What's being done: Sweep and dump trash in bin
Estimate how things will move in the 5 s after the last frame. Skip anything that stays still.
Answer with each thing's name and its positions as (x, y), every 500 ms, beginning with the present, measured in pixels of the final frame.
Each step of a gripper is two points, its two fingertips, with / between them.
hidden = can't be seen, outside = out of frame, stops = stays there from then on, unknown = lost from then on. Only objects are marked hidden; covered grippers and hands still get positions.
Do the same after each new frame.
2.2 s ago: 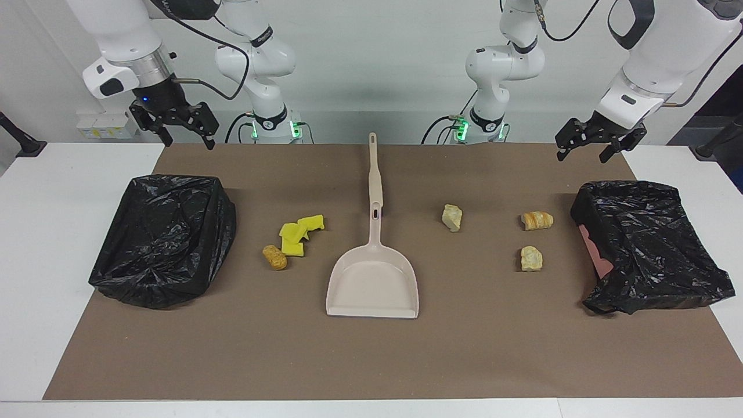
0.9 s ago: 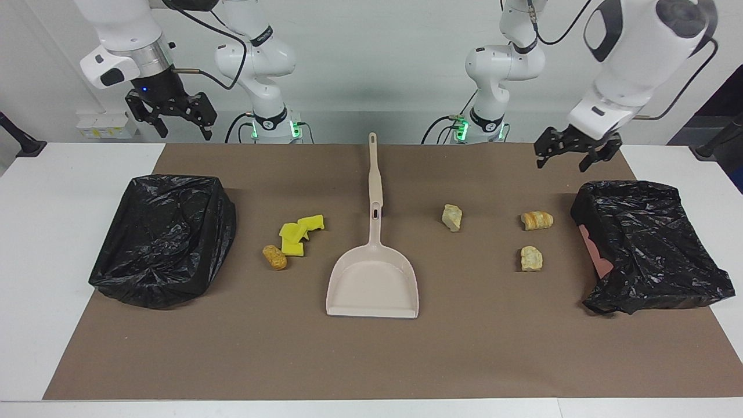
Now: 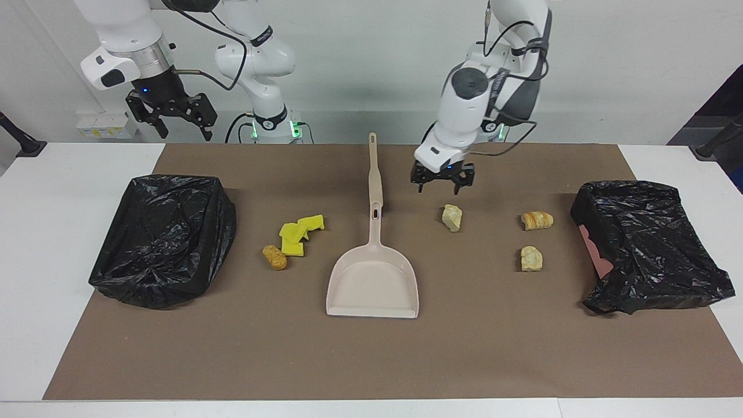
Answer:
beige hand brush: (375, 174) (375, 174) (375, 174) (375, 174) (379, 175) (408, 185) (467, 198) (524, 193) (551, 199) (532, 205) (479, 210)
striped croissant piece: (536, 219) (536, 219) (536, 219) (536, 219) (536, 219) (536, 219) (536, 219) (536, 219) (535, 220) (517, 223) (462, 233)
robot's left gripper: (421, 191)/(453, 193) (378, 178)/(406, 180) (363, 165)/(391, 167) (365, 164)/(386, 165) (371, 165)/(378, 165) (398, 166)/(405, 165) (453, 184)/(460, 181) (507, 184)/(513, 179) (540, 187)/(548, 183) (519, 194)/(526, 192) (460, 195)/(468, 194)
robot's right gripper: (166, 136)/(207, 138) (167, 136)/(208, 139) (168, 137)/(208, 139) (168, 137)/(209, 140) (168, 137)/(209, 140) (168, 137)/(209, 140) (193, 148)/(234, 149) (267, 182)/(304, 182) (337, 214)/(371, 214) (354, 222)/(385, 221) (366, 227)/(377, 227)

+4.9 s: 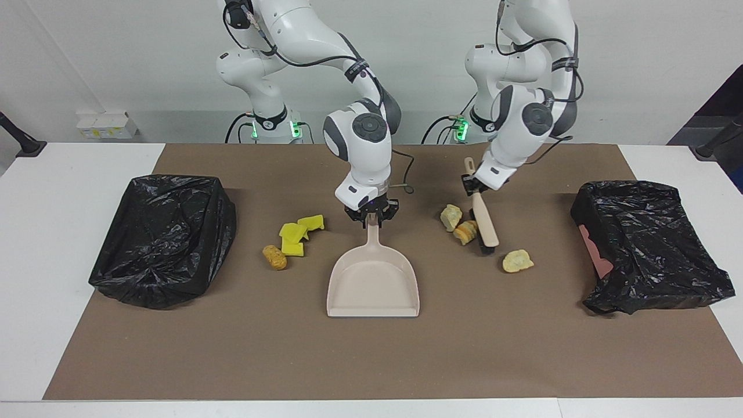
beige dustpan: (373, 274) (387, 272) (387, 233) (388, 219) (393, 217) stops
beige hand brush: (479, 209) (485, 217) (542, 234) (552, 244) (506, 237) (477, 226) (481, 218) (448, 204) (403, 197) (439, 215) (476, 236)
pale bread chunk: (450, 217) (449, 215) (449, 215) (449, 215) (449, 215) (449, 215) (449, 215) (429, 213) (385, 209) (390, 211) (390, 211)
striped croissant piece: (466, 232) (452, 236) (452, 236) (452, 236) (451, 235) (451, 235) (452, 235) (432, 236) (389, 231) stops
pale bread piece with crust: (518, 261) (518, 261) (518, 261) (514, 260) (486, 253) (461, 251) (466, 252) (456, 253) stops
robot's left gripper: (468, 195)/(475, 194) (471, 202)/(479, 202) (528, 218)/(536, 217) (541, 230)/(550, 230) (497, 222)/(505, 223) (469, 206)/(477, 207) (473, 202)/(481, 202) (440, 190)/(447, 190) (396, 178)/(404, 179) (433, 197)/(440, 197) (471, 222)/(478, 223)
robot's right gripper: (364, 227)/(379, 226) (358, 224)/(368, 221) (339, 201)/(345, 194) (340, 201)/(344, 193) (348, 199)/(352, 191) stops

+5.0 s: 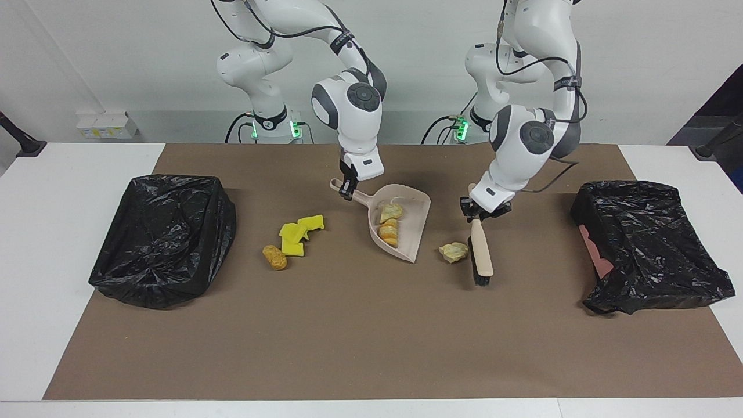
beige dustpan: (394, 217) (394, 217) (394, 217) (366, 218) (320, 220) (241, 212) (161, 196) (127, 191) (115, 184) (122, 179) (201, 195)
beige hand brush: (478, 237) (446, 223) (436, 216) (441, 213) (437, 205) (418, 193) (406, 186) stops
pale bread chunk: (390, 211) (390, 211) (387, 207) (361, 204) (317, 203) (241, 195) (163, 180) (160, 185) (182, 198) (182, 201) hidden
striped croissant piece: (389, 232) (389, 232) (384, 227) (352, 225) (300, 223) (222, 216) (144, 201) (135, 205) (164, 221) (159, 225) (159, 225)
pale bread piece with crust: (453, 252) (428, 243) (407, 233) (373, 231) (325, 234) (249, 227) (177, 210) (166, 209) (190, 218) stops
robot's left gripper: (470, 221)/(478, 222) (450, 210)/(458, 212) (423, 192)/(430, 195) (454, 207)/(462, 208) (434, 194)/(441, 193) (401, 176)/(409, 176) (393, 173)/(406, 172) (414, 197)/(442, 194) (466, 226)/(495, 225) (523, 231)/(556, 233) (549, 209)/(584, 211)
robot's right gripper: (348, 200)/(351, 192) (348, 200)/(351, 192) (348, 200)/(351, 192) (341, 201)/(345, 193) (280, 187)/(288, 179) (180, 178)/(190, 171) (82, 159)/(92, 152) (56, 165)/(62, 155) (48, 166)/(51, 156) (35, 135)/(41, 125) (128, 147)/(138, 140)

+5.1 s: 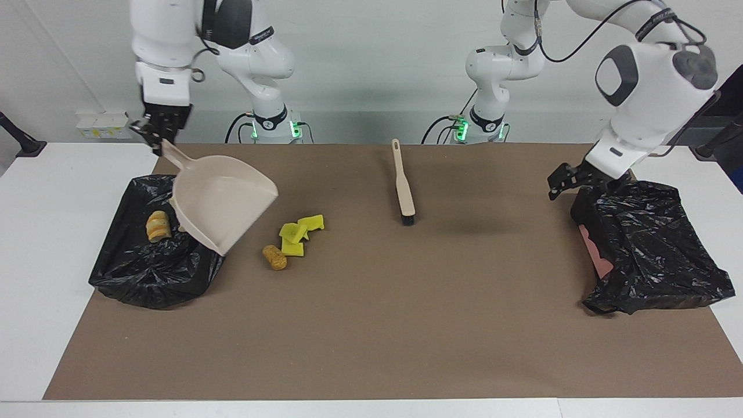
beige dustpan: (218, 199) (305, 232) (373, 266) (411, 288) (418, 294) (418, 294) (418, 294) (418, 294) (418, 294) (417, 295) (423, 292)
beige hand brush: (403, 183) (403, 183) (403, 183) hidden hidden hidden (403, 183) (403, 183) (403, 183) (401, 182) (379, 181)
robot's left gripper: (553, 199)/(589, 201) (563, 174)/(601, 176) (567, 154)/(607, 156) (570, 154)/(610, 156) (566, 155)/(606, 157) (532, 180)/(571, 184) (475, 219)/(512, 223) (431, 237)/(466, 240) (398, 244)/(429, 246) (406, 247)/(417, 247) (428, 250)/(440, 253)
robot's right gripper: (153, 153)/(164, 146) (268, 181)/(279, 177) (351, 214)/(363, 212) (404, 240)/(414, 239) (401, 243)/(417, 242) (391, 217)/(424, 214) (381, 167)/(411, 164) (381, 162)/(408, 158) (386, 165)/(405, 162) (392, 165)/(399, 164) (383, 161)/(390, 160)

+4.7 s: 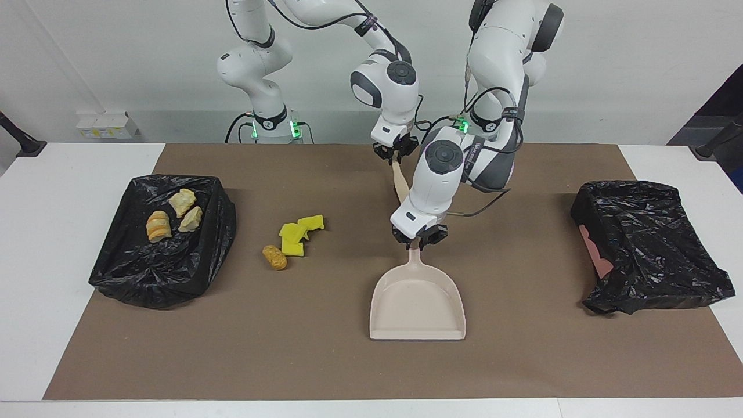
beige dustpan: (417, 295) (425, 290) (431, 277) (424, 254) (402, 236) (383, 227) (376, 225) (375, 228) (383, 237) (416, 245) (464, 237)
beige hand brush: (401, 181) (370, 181) (326, 187) (271, 210) (263, 225) (291, 222) (329, 214) (347, 208) (330, 209) (333, 200) (370, 182)
brown oval nugget: (274, 257) (274, 257) (274, 257) (274, 257) (279, 256) (305, 252) (345, 246) (367, 249) (376, 258) (411, 268) (462, 264)
yellow sponge piece: (311, 222) (311, 222) (311, 222) (311, 222) (312, 221) (321, 215) (337, 208) (359, 211) (363, 217) (396, 223) (444, 212)
yellow sponge piece: (293, 232) (293, 232) (293, 232) (293, 232) (295, 233) (315, 228) (350, 217) (375, 213) (383, 222) (416, 229) (463, 220)
yellow sponge piece: (293, 247) (293, 247) (293, 247) (293, 247) (297, 248) (333, 241) (386, 228) (385, 236) (395, 246) (430, 255) (479, 250)
robot's left gripper: (409, 248)/(420, 248) (442, 247)/(453, 251) (469, 241)/(477, 249) (470, 225)/(475, 235) (442, 218)/(445, 227) (416, 200)/(419, 208) (414, 201)/(418, 209) (413, 209)/(417, 217) (424, 219)/(427, 227) (462, 226)/(466, 236) (513, 220)/(518, 231)
robot's right gripper: (391, 164)/(398, 163) (373, 159)/(380, 158) (315, 159)/(323, 159) (256, 183)/(265, 184) (257, 202)/(266, 202) (286, 199)/(294, 198) (329, 193)/(337, 192) (338, 184)/(347, 182) (320, 186)/(329, 184) (326, 175)/(334, 175) (364, 161)/(372, 161)

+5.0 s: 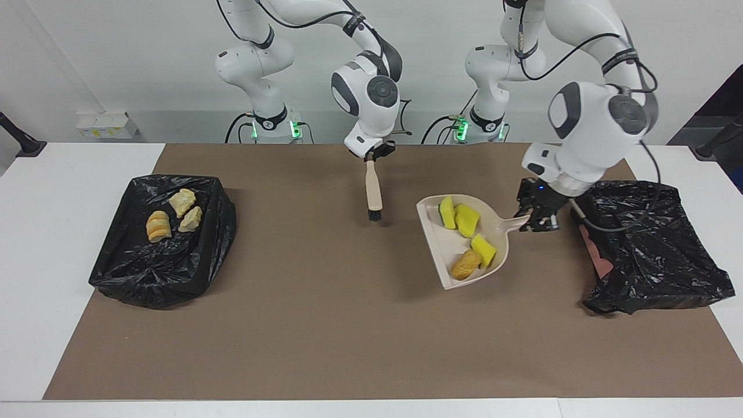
beige dustpan: (468, 237) (540, 228) (607, 221) (654, 224) (687, 225) (701, 220) (708, 210) (716, 203) (694, 208) (620, 229) (553, 246)
brown oval nugget: (466, 264) (544, 255) (615, 248) (657, 250) (679, 253) (657, 252) (644, 253) stops
yellow sponge piece: (447, 211) (518, 203) (582, 197) (619, 202) (642, 207) (648, 205) (642, 207) stops
yellow sponge piece: (467, 219) (537, 211) (602, 204) (646, 205) (673, 207) (680, 204) (671, 202) (661, 224) hidden (659, 236) (659, 236)
yellow sponge piece: (483, 250) (556, 239) (625, 230) (672, 231) (699, 234) (697, 235) (676, 246) (678, 256) (685, 258) stops
robot's left gripper: (517, 219)/(522, 230) (587, 212)/(593, 223) (659, 196)/(667, 206) (724, 192)/(734, 201) outside outside outside outside outside (663, 180)/(674, 189) (570, 193)/(583, 197)
robot's right gripper: (365, 160)/(372, 160) (370, 159)/(377, 159) (372, 163)/(381, 163) (364, 168)/(392, 167) (340, 188)/(371, 189) (286, 210)/(321, 212) (204, 209)/(243, 213) (160, 153)/(201, 158) (164, 147)/(205, 151) stops

